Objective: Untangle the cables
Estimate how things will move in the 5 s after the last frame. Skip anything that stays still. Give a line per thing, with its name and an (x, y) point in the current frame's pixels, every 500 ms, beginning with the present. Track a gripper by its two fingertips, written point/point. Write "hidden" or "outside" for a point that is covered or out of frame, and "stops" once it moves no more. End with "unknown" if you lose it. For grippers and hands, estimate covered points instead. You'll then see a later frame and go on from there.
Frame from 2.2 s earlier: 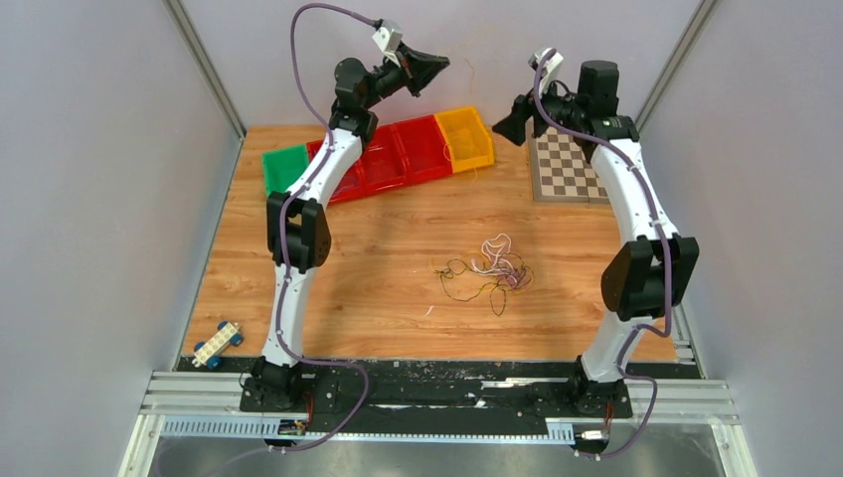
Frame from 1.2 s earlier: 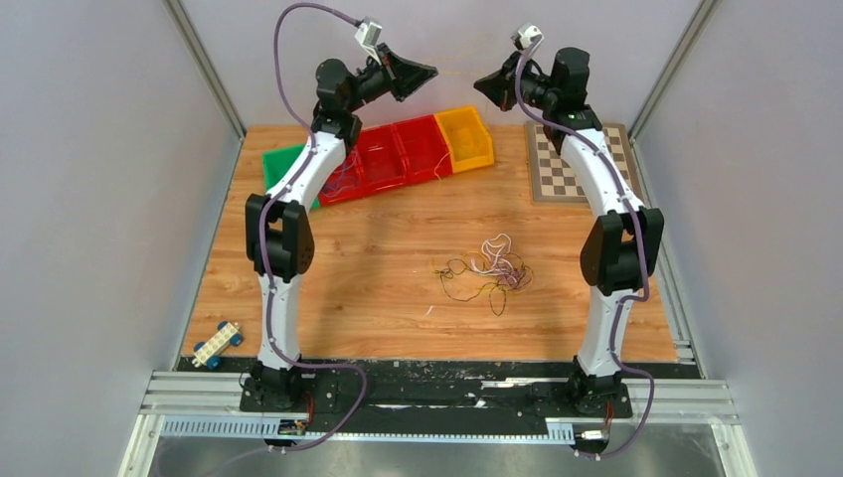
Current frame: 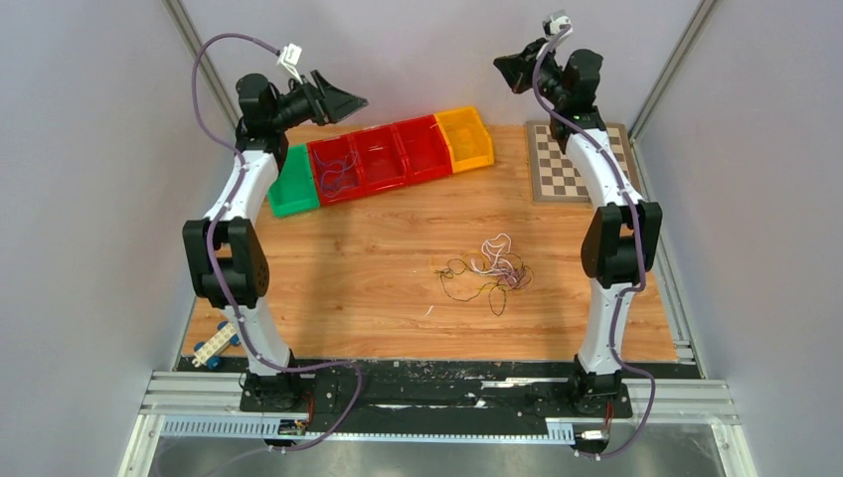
thin yellow cable: (474, 116) (469, 124) (458, 134) (461, 139) stops
long yellow cable: (482, 281) (482, 281) (482, 281) (482, 281) (482, 281) (482, 281) (482, 281) (473, 271) (449, 243) (403, 172) (381, 132)
white cable: (495, 257) (495, 257) (495, 257) (495, 257) (495, 257) (495, 257) (495, 258) (496, 260) (498, 260) (517, 244) (533, 243)
dark brown cable: (486, 281) (486, 281) (486, 281) (486, 281) (486, 281) (486, 281) (486, 281) (481, 275) (468, 258) (505, 261) (528, 264)
pink cable: (510, 275) (510, 275) (510, 275) (510, 275) (510, 275) (510, 275) (510, 275) (511, 276) (515, 277) (525, 258) (530, 251)
purple-red cable: (510, 275) (510, 275) (510, 275) (510, 275) (510, 275) (510, 275) (510, 275) (511, 276) (516, 278) (526, 259) (530, 251)
robot's left gripper: (355, 102)/(368, 101) (350, 112)/(367, 114) (342, 114)/(361, 114) (340, 116)/(359, 116) (341, 121)/(361, 121) (413, 212)/(423, 231) (425, 255)/(436, 258) (435, 268)/(437, 267) (394, 187)/(394, 187) (301, 71)/(301, 71) outside
robot's right gripper: (495, 61)/(496, 61) (485, 72)/(486, 72) (466, 111)/(467, 111) (464, 128)/(481, 118) (463, 126)/(488, 107) (486, 219)/(502, 203) (501, 269)/(517, 259) (497, 272)/(511, 264) (511, 269)/(515, 266) (539, 258)/(541, 256) (550, 256)/(553, 253)

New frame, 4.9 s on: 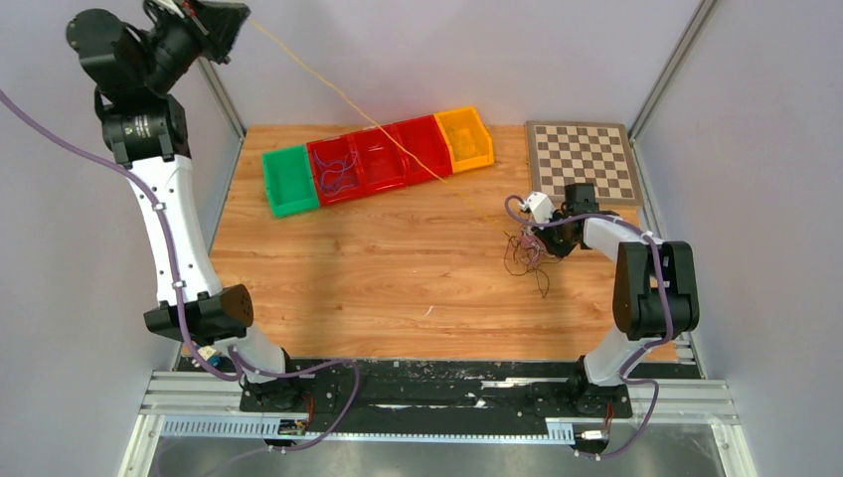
long yellow cable: (385, 134) (358, 117) (289, 114) (281, 93) (350, 97) (398, 129) (387, 145) (432, 193) (451, 232) (460, 249) (467, 257)
white cable: (532, 242) (538, 245) (561, 257) (556, 261) stops
dark brown cable: (527, 264) (532, 266) (541, 287) (541, 303) stops
pink cable: (529, 250) (533, 254) (554, 267) (542, 271) stops
purple-red cable: (529, 250) (533, 254) (554, 268) (542, 272) stops
robot's left gripper: (244, 6)/(244, 6) outside outside outside (298, 10)/(298, 10) (374, 20)/(374, 20) (290, 13)/(290, 13) (345, 165)/(345, 165) (354, 181)/(372, 203) (386, 142)/(396, 182) (421, 167)/(424, 207)
robot's right gripper: (550, 255)/(552, 252) (558, 260)/(560, 256) (582, 264)/(583, 263) (552, 275)/(568, 251) (468, 209)/(480, 179) (390, 207)/(390, 180) (410, 196)/(410, 195) (415, 151)/(415, 150) (414, 164)/(414, 163) (427, 222)/(421, 197) (438, 258)/(423, 208)

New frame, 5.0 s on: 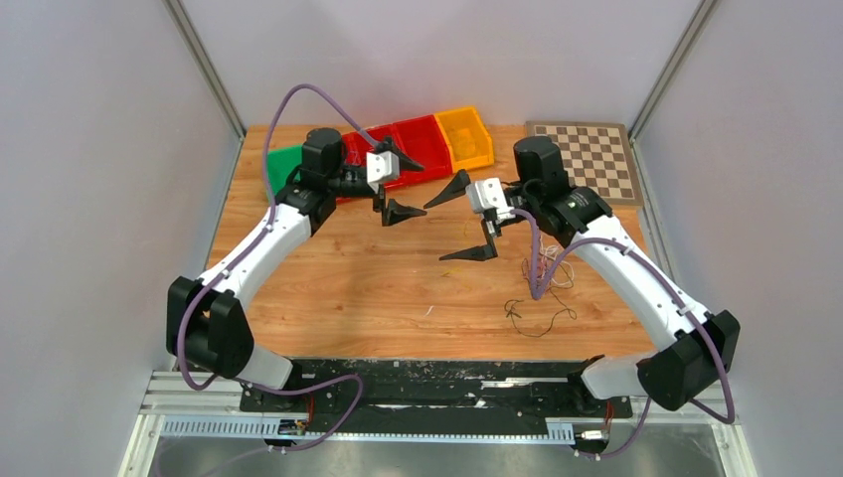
long yellow cable: (468, 257) (466, 280) (496, 299) (474, 285) (449, 249) (437, 236) (426, 232) (432, 224) (433, 206) (455, 173) (476, 126)
robot's left gripper: (423, 171)/(426, 210) (444, 193)/(447, 225) (479, 199)/(478, 228) (495, 214)/(488, 242) (472, 205)/(472, 205) (464, 184)/(464, 184) (457, 190)/(457, 190) (452, 169)/(452, 169) (464, 199)/(464, 199) (443, 169)/(454, 195) (375, 140)/(398, 161)
robot's right gripper: (438, 259)/(423, 209) (443, 266)/(426, 215) (441, 272)/(422, 222) (443, 279)/(420, 229) (449, 282)/(432, 240) (456, 278)/(444, 239) (455, 242)/(450, 211) (451, 215)/(451, 213) (450, 146)/(450, 145) (467, 110)/(468, 109) (490, 62)/(490, 62)

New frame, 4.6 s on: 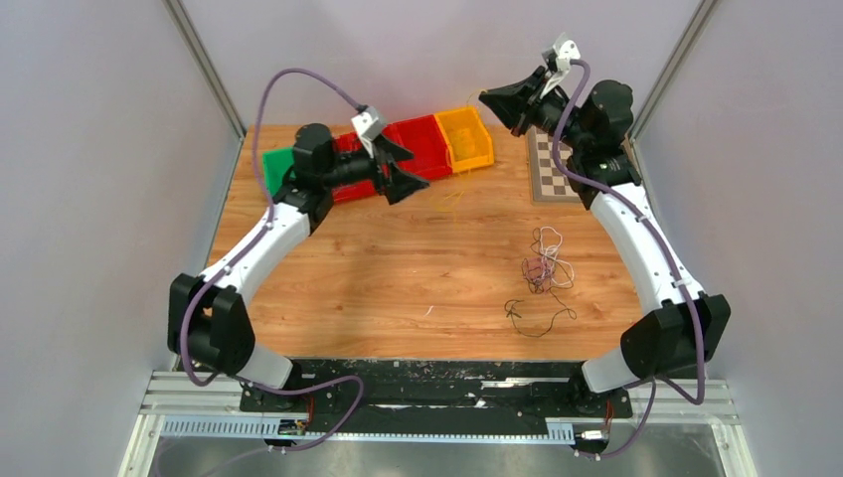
long yellow cable: (461, 165) (482, 112) (470, 116) (467, 126) (465, 138) stops
white cable: (553, 258) (553, 258) (553, 258) (553, 258) (553, 258) (553, 258) (553, 258) (553, 258) (553, 258) (547, 260) (498, 270)
dark brown cable: (540, 306) (540, 306) (540, 306) (540, 306) (540, 306) (540, 306) (540, 306) (540, 306) (540, 306) (537, 306) (501, 297)
pink cable: (537, 271) (537, 271) (537, 271) (537, 271) (537, 271) (537, 271) (537, 271) (537, 271) (537, 271) (529, 271) (488, 270)
purple-red cable: (537, 273) (537, 273) (537, 273) (537, 273) (537, 273) (537, 273) (537, 273) (537, 273) (537, 273) (529, 271) (488, 270)
robot's left gripper: (416, 157)/(431, 182) (373, 144)/(396, 163) (360, 150)/(384, 164) (360, 148)/(383, 159) (353, 149)/(376, 159) (350, 151)/(374, 160) (351, 153)/(374, 162) (351, 151)/(374, 160) (346, 136)/(370, 146) (342, 177)/(366, 187) (354, 204)/(369, 218)
robot's right gripper: (479, 96)/(479, 95) (491, 52)/(492, 52) (484, 46)/(485, 46) (474, 70)/(475, 69) (471, 113)/(472, 112) (470, 141)/(471, 141) (464, 152)/(465, 151) (458, 136)/(476, 124) (491, 139)/(520, 116) (533, 304)/(554, 284) (474, 248)/(475, 247)

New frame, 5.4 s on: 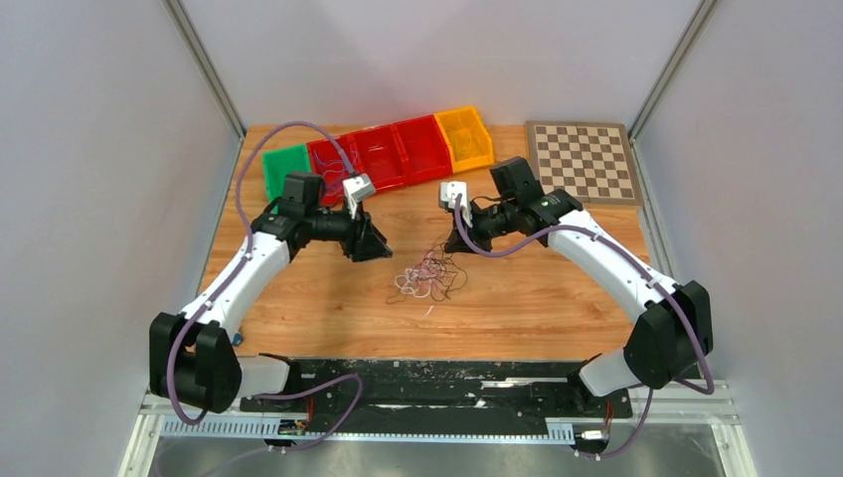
white cable: (416, 281) (424, 282) (423, 281) (438, 280) (447, 277) (432, 278) (427, 280) (426, 277) (426, 270) (435, 265) (447, 261)
dark brown cable: (436, 277) (433, 270) (433, 271) (450, 263) (466, 266) (454, 270) (446, 270) (442, 269) (440, 258) (449, 257) (460, 255)
pink cable: (431, 271) (433, 279) (431, 279) (464, 280) (479, 277) (450, 270) (436, 270) (431, 270) (430, 244) (417, 213) (375, 174)
purple-red cable: (432, 273) (434, 281) (432, 281) (466, 282) (480, 278) (451, 271) (438, 271) (433, 273) (443, 264) (463, 259) (471, 257)
robot's left gripper: (387, 242)/(393, 253) (410, 258)/(416, 268) (427, 257)/(430, 264) (405, 233)/(405, 233) (360, 169)/(372, 183) (412, 225)/(421, 238) (415, 247)/(423, 255) (427, 256)/(430, 258) (419, 232)/(419, 232) (365, 167)/(365, 167) (297, 108)/(297, 108)
robot's right gripper: (444, 252)/(444, 251) (444, 263)/(444, 262) (442, 264)/(442, 263) (477, 263)/(477, 262) (498, 267)/(499, 266) (452, 251)/(452, 250) (442, 252)/(442, 251) (436, 245)/(436, 244) (435, 233)/(435, 231) (480, 254)/(480, 254) (498, 258)/(501, 252)

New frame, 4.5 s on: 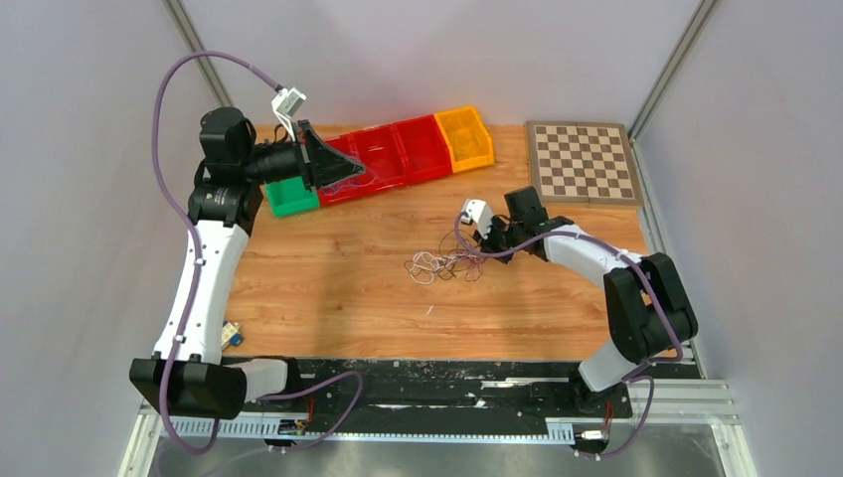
white cable: (436, 265) (448, 261) (455, 258) stops
dark brown cable: (450, 258) (460, 255) (468, 253) (476, 252) stops
pink cable: (415, 211) (373, 172) (289, 139) (183, 110) (177, 89) (213, 80) (229, 95) (229, 89) (246, 111) (241, 101) (255, 107)
purple-red cable: (465, 260) (472, 257) (481, 253) (491, 248) (494, 249) (491, 247) stops
robot's left gripper: (363, 166)/(363, 166) (294, 104)/(294, 104) (216, 25)/(216, 25) outside (173, 27)/(173, 27) (202, 27)/(202, 27) (220, 68)/(220, 68) (203, 19)/(203, 19) (234, 65)/(234, 65) (217, 27)/(217, 27) (217, 25)/(217, 25)
robot's right gripper: (481, 254)/(482, 253) (498, 258)/(500, 252) (513, 265)/(514, 264) (524, 260)/(524, 259) (522, 259)/(522, 259) (519, 255)/(519, 254) stops

